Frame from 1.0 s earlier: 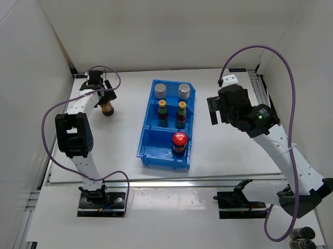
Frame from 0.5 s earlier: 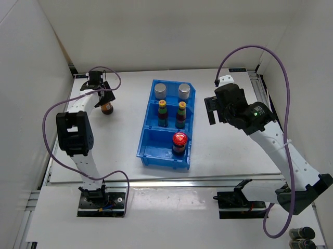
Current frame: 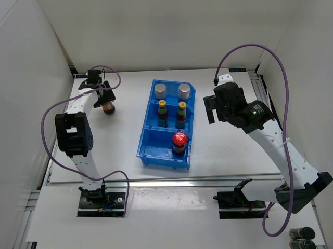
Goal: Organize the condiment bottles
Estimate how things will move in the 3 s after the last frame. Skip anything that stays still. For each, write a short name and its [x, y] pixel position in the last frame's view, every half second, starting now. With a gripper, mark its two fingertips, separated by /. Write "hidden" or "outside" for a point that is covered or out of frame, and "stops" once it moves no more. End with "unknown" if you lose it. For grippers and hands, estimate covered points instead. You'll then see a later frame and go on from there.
red-lidded sauce jar: [107, 103] [126, 84] [142, 105] [149, 135] [155, 135] [156, 140] [156, 140]
robot's left gripper: [101, 105]/[113, 100] [119, 86]/[134, 83] [133, 103]/[149, 105] [140, 133]/[155, 136] [146, 135]/[161, 137] [147, 140]/[161, 141] [151, 129]/[168, 131]

